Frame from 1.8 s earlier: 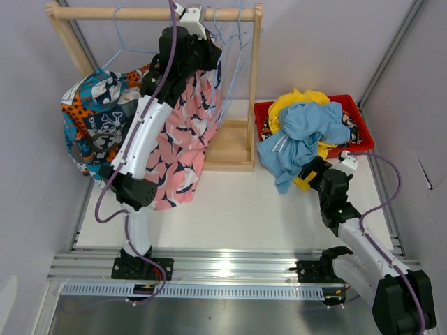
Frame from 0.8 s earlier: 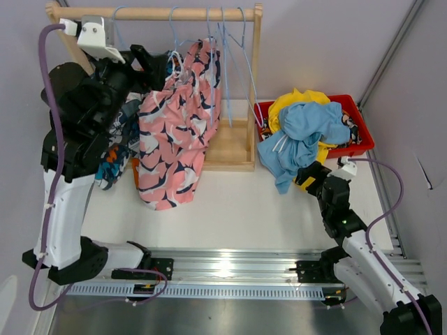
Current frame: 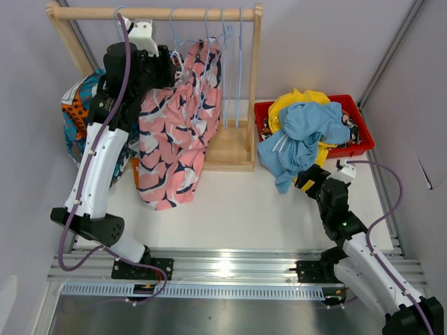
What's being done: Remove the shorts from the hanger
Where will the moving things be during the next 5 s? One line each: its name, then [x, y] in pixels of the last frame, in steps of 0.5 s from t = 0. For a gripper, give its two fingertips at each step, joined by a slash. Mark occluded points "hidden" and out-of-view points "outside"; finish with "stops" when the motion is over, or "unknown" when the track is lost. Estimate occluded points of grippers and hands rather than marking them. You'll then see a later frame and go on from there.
pink shark-print shorts: [179, 129] [179, 129] [180, 128] [175, 123] [168, 140] [167, 177] [177, 195] [193, 207] [204, 207] [218, 200] [235, 199]
light blue wire hanger: [179, 61] [179, 61] [174, 60] [164, 56] [158, 80] [167, 131] [177, 160] [185, 180] [189, 178] [196, 173] [190, 153]
light blue wire hanger: [206, 68] [207, 68] [206, 68] [206, 67] [207, 67] [212, 67] [214, 66] [215, 65] [212, 68] [210, 67] [208, 67]
robot's left gripper: [160, 67]/[175, 67] [163, 68]/[174, 68] [168, 72]/[171, 72] [166, 67]/[166, 67] [146, 76]/[146, 76] [153, 153]/[153, 153] [165, 193]/[165, 193] [156, 203]/[156, 203] [161, 200]/[161, 200] [167, 194]/[167, 194] [169, 193]/[169, 193]
robot's right gripper: [300, 173]/[321, 183] [301, 174]/[321, 184] [301, 174]/[322, 183] [302, 176]/[323, 186] [301, 171]/[322, 179] [261, 167]/[278, 156] [229, 170]/[249, 154] [248, 160]/[270, 145] [243, 161]/[243, 161] [289, 147]/[289, 147] [308, 145]/[308, 145]

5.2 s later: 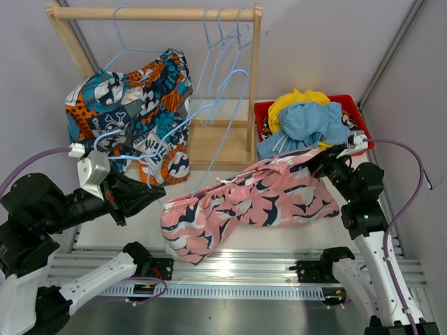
pink shark-print shorts: [246, 201] [227, 227] [271, 173] [320, 111] [297, 139] [296, 149] [296, 151] stops
light blue wire hanger: [182, 136] [162, 106] [135, 121] [144, 140] [155, 108] [158, 70] [173, 69] [186, 68] [186, 68] [184, 68] [182, 68]
robot's left gripper: [166, 190]/[166, 190] [167, 153]/[167, 153] [132, 164]/[132, 164] [148, 174]/[148, 174] [158, 127]/[158, 127] [157, 74]/[157, 74] [168, 74]/[168, 74] [193, 71]/[193, 71] [163, 85]/[184, 87] [98, 70]/[126, 65] [109, 56]/[131, 51]
robot's right gripper: [303, 150]/[303, 150] [252, 194]/[252, 194] [309, 86]/[309, 86] [365, 26]/[365, 26] [311, 130]/[330, 139] [286, 158]/[306, 166] [286, 163]/[305, 171] [286, 167]/[305, 175] [285, 168]/[304, 176] [282, 168]/[301, 176] [281, 170]/[299, 177]

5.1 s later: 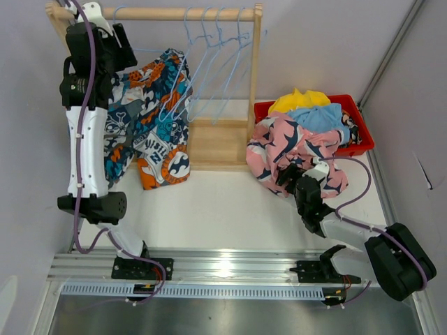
pink shark-print shorts: [295, 154] [295, 154] [295, 154] [295, 154] [292, 157] [289, 161] [292, 163] [296, 165] stops
teal and orange patterned shorts: [137, 119] [155, 113] [154, 115] [156, 110] [150, 135] [149, 183] [164, 197] [186, 201] [195, 200] [190, 197] [191, 195]
light blue wire hanger: [182, 68] [186, 68] [180, 66] [180, 66] [187, 68] [194, 68] stops
light blue wire hanger: [129, 59] [136, 56] [129, 57] [139, 53] [129, 85] [140, 140] [170, 163] [192, 166] [195, 151] [196, 152] [197, 159]
light blue wire hanger: [205, 65] [205, 64] [206, 65] [206, 65] [207, 66] [208, 67] [211, 68] [214, 67] stops
robot's left gripper: [110, 55]/[131, 50] [126, 67]/[139, 64] [136, 66]/[136, 66] [143, 55]/[143, 55] [125, 97]/[125, 97] [142, 152]/[142, 152] [169, 183]/[169, 183] [173, 180]/[173, 180] [180, 158]/[180, 158] [181, 164]/[181, 164] [177, 174]/[177, 174]
robot's right gripper: [280, 170]/[299, 177] [282, 169]/[300, 177] [282, 170]/[300, 178] [281, 170]/[299, 178] [265, 168]/[284, 170] [264, 143]/[291, 143] [254, 155]/[279, 148] [267, 156]/[292, 147] [290, 156]/[317, 151] [249, 174]/[270, 157] [258, 155]/[258, 155]

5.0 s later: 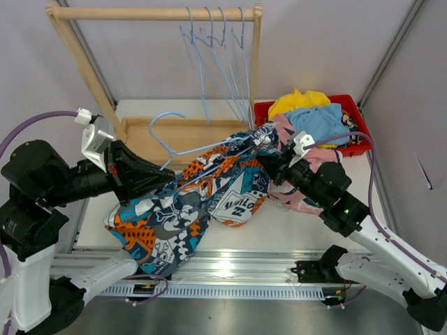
pink shark-print shorts: [299, 166] [302, 172] [302, 176] stops
teal and orange patterned shorts: [191, 195] [213, 188] [232, 177] [246, 157] [257, 147] [261, 140] [263, 131] [270, 119] [272, 125] [268, 146] [288, 144]
light blue wire hanger: [197, 159] [202, 161] [208, 160] [210, 154] [217, 148] [226, 147] [237, 148] [253, 150] [241, 137] [180, 103] [133, 92]
robot's left gripper: [177, 174]/[177, 174] [179, 176]/[179, 176] [186, 186]/[186, 186] [193, 185]/[193, 185] [203, 179]/[203, 179] [211, 182]/[211, 182] [230, 190]/[230, 190] [238, 188]/[238, 188] [263, 224]/[263, 224] [233, 176]/[233, 176] [137, 118]/[137, 118]
robot's right gripper: [258, 155]/[258, 155] [295, 140]/[295, 140] [303, 115]/[303, 115] [305, 80]/[305, 80] [316, 74]/[316, 74] [298, 48]/[298, 48] [292, 43]/[292, 43] [300, 36]/[300, 36] [299, 45]/[299, 45] [302, 90]/[302, 90] [336, 85]/[336, 85]

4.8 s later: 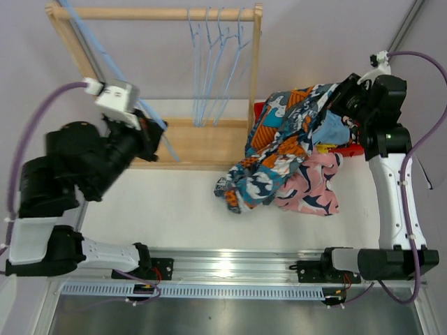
teal and orange patterned shorts: [277, 148] [301, 138] [293, 152] [294, 152] [294, 152] [294, 154] stops
light blue wire hanger: [124, 87] [143, 98] [171, 87] [159, 78] [144, 70] [145, 70] [153, 68] [163, 68] [170, 68] [168, 67] [163, 64]
robot's left gripper: [166, 122]/[166, 122] [170, 134]/[170, 134] [190, 111]/[190, 111] [187, 85]/[187, 85] [152, 73]/[152, 73] [147, 66]/[147, 66] [158, 64]/[158, 64] [163, 61]/[165, 61] [145, 98]/[170, 95] [130, 150]/[156, 153] [124, 161]/[150, 166]
robot's right gripper: [321, 94]/[321, 94] [358, 66]/[358, 66] [328, 111]/[346, 126] [328, 122]/[345, 138] [317, 133]/[334, 148] [312, 143]/[330, 157] [311, 147]/[328, 160] [310, 151]/[328, 163] [325, 118]/[347, 131] [302, 155]/[319, 151] [302, 171]/[314, 157]

